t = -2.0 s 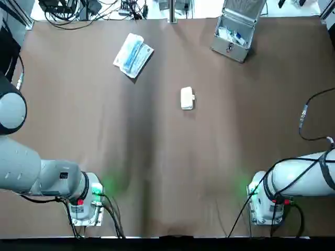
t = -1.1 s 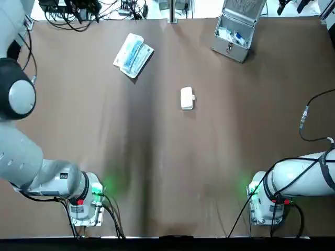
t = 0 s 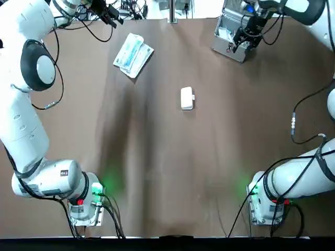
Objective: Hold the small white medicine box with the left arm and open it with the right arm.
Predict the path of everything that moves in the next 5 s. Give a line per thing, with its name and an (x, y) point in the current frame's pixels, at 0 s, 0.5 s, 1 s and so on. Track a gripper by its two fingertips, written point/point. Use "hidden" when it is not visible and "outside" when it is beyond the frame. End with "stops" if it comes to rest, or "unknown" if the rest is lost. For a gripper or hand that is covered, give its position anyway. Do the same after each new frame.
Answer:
left gripper: (122, 23)/(115, 27) (129, 29)/(123, 33) (136, 34)/(132, 39) (144, 42)/(140, 49) (153, 55)/(148, 64) (162, 67)/(157, 79) (171, 75)/(165, 90) (177, 78)/(172, 94) (183, 82)/(178, 98) (185, 86)/(180, 100) (186, 87)/(180, 101)
right gripper: (231, 51)/(234, 52) (221, 63)/(224, 64) (211, 75)/(213, 77) (204, 84)/(206, 86) (203, 87)/(205, 89) (202, 90)/(203, 92) (200, 93)/(202, 94) (198, 95)/(200, 96) (196, 96)/(198, 98) stops

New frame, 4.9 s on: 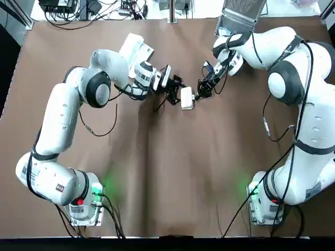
right gripper: (195, 98)/(196, 100) (194, 100)/(195, 101) (193, 100)/(194, 102) (192, 100)/(194, 102) (191, 99)/(193, 101) (190, 95)/(191, 97) (188, 96)/(189, 97) (186, 95)/(188, 97) (185, 96)/(187, 97) stops

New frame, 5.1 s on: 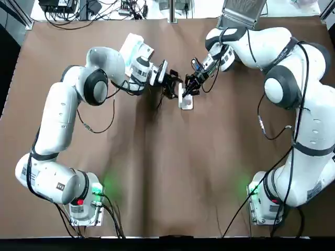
left gripper: (183, 82)/(177, 97) (168, 67)/(163, 82) (153, 52)/(148, 66) (140, 39)/(134, 53) (130, 29)/(124, 44) (122, 22)/(118, 35) (118, 18)/(115, 29) (115, 18)/(110, 26) (111, 18)/(105, 24) (108, 19)/(98, 25) (103, 23)/(88, 26)
right gripper: (182, 96)/(184, 97) (179, 97)/(181, 99) (177, 99)/(178, 101) (174, 101)/(176, 102) (173, 101)/(175, 103) (174, 98)/(175, 99) (181, 85)/(183, 87) (203, 61)/(206, 63) (225, 37)/(230, 39) (243, 16)/(257, 18) (262, 5)/(280, 8)

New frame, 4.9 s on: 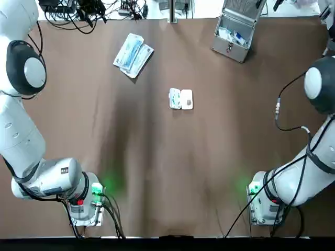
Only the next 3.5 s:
left gripper: (106, 22)/(92, 27) (95, 22)/(78, 24) (84, 18)/(66, 20) (76, 14)/(56, 16) (73, 12)/(54, 15) (70, 9)/(50, 12) stops
right gripper: (257, 8)/(275, 10) (267, 3)/(286, 6) (268, 6)/(288, 6) stops

